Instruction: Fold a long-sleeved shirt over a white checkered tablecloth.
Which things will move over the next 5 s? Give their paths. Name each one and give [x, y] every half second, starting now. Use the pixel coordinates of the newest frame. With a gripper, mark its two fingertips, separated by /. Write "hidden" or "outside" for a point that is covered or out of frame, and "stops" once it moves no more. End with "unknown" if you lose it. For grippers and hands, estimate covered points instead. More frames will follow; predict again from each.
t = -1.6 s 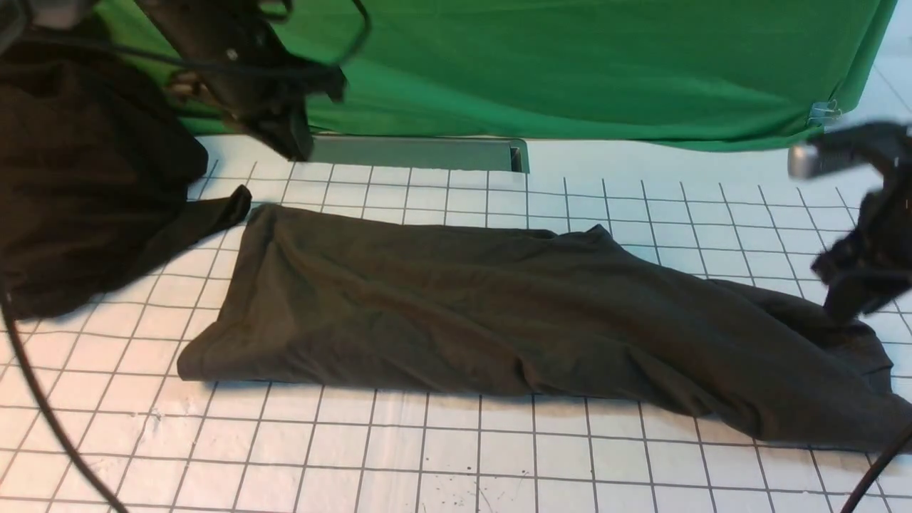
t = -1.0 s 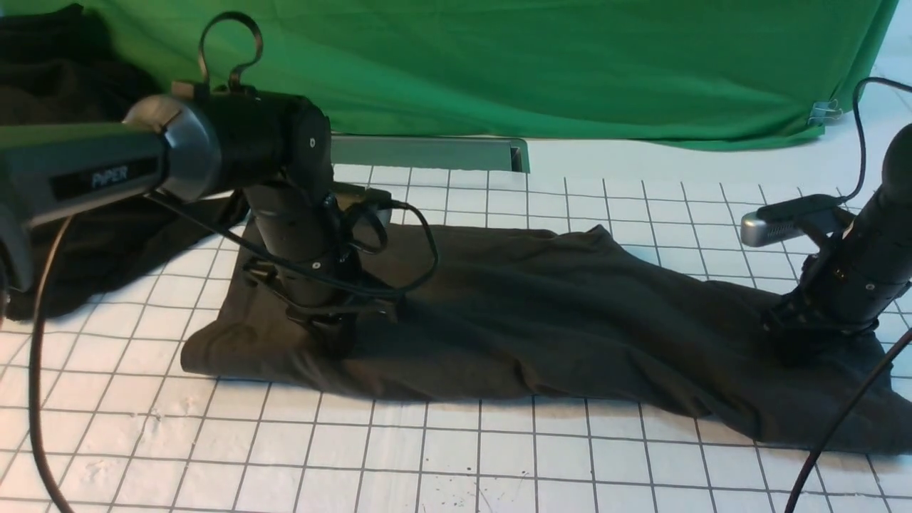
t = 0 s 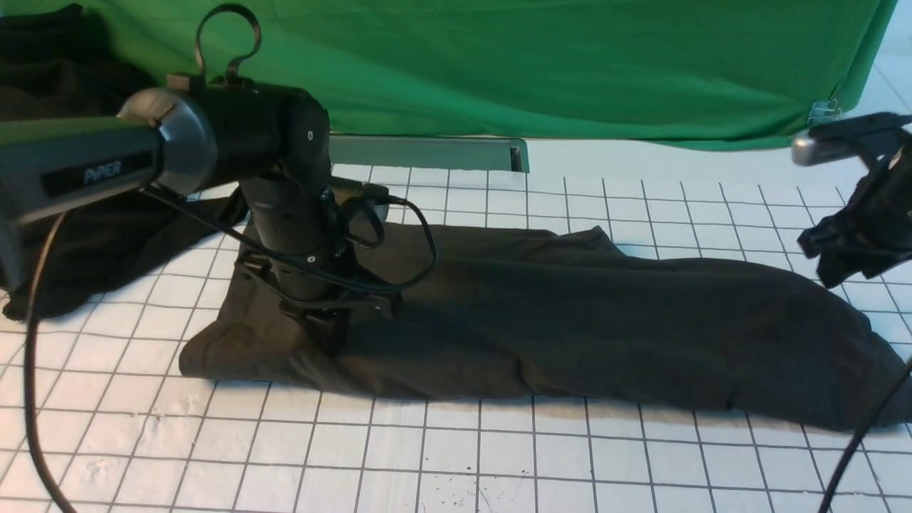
robot's left gripper: [338, 340]/[338, 340] [251, 288]/[251, 288] [234, 382]/[234, 382] [267, 334]/[267, 334] [271, 378]/[272, 378] [261, 380]/[262, 380] [245, 338]/[245, 338] [243, 349]/[243, 349] [244, 344]/[244, 344] [244, 344]/[244, 344] [277, 343]/[277, 343]
robot's right gripper: [827, 278]/[861, 272] outside [867, 336]/[868, 336] [904, 373]/outside [910, 420]/outside outside [665, 205]/[692, 193] [569, 272]/[593, 251] [584, 245]/[585, 244] [589, 215]/[593, 213] [740, 153]/[744, 152]

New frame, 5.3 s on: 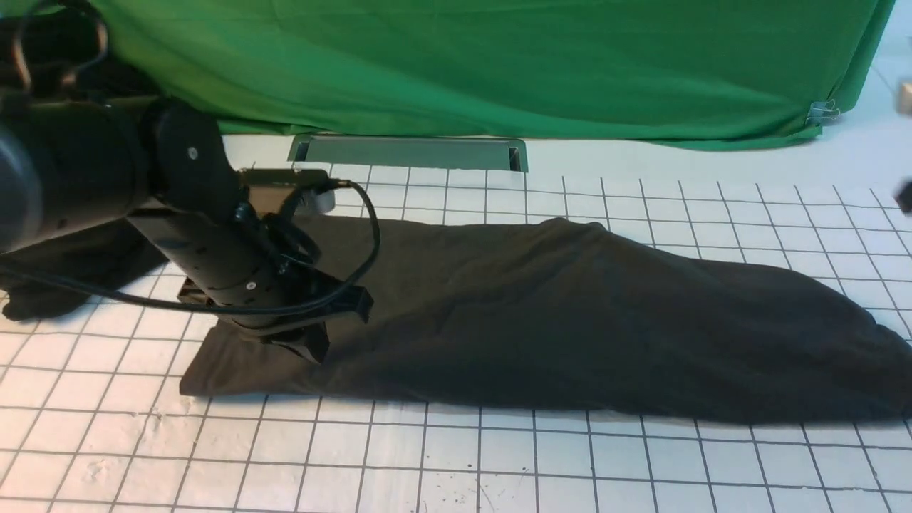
dark long-sleeved shirt: [539, 321] [539, 321] [539, 321] [539, 321] [539, 321] [541, 321] [580, 321] [574, 321] [521, 321] [467, 321] [467, 321]
robot's left gripper: [321, 351]/[321, 351] [321, 385]/[321, 385] [320, 385]/[320, 385] [318, 385]/[318, 385] [317, 386]/[317, 386] [317, 385]/[318, 385] [289, 338]/[290, 338] [174, 281]/[175, 281] [177, 278]/[177, 278] [178, 275]/[179, 275] [201, 264]/[201, 264]
robot's right gripper: outside [866, 297]/[909, 307] [847, 305]/[849, 306] [881, 295]/[884, 296] [871, 331]/outside [871, 382]/[894, 384] outside [866, 228]/[870, 228] [482, 205]/[485, 204] [317, 272]/[328, 272] [386, 162]/[398, 158]

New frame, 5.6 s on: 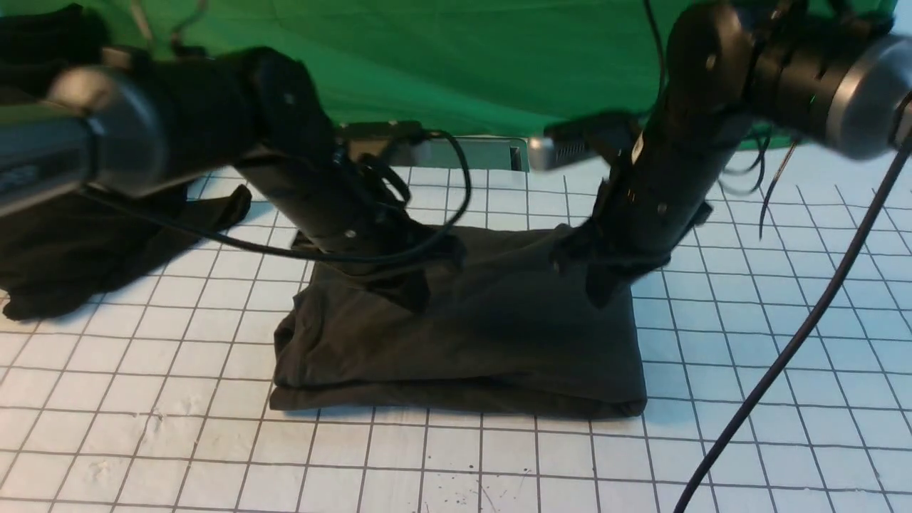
robot's left gripper: [423, 300]/[423, 300] [378, 340]/[378, 340] [415, 272]/[415, 272] [361, 369]/[361, 369] [193, 182]/[193, 182] [28, 389]/[28, 389] [56, 431]/[56, 431] [51, 435]/[52, 435] [24, 414]/[25, 414] [40, 471]/[41, 471] [39, 470]/[41, 470]
robot's right gripper: [594, 302]/[594, 302] [622, 396]/[622, 396] [625, 359]/[625, 359] [669, 386]/[669, 386] outside outside outside outside outside outside outside

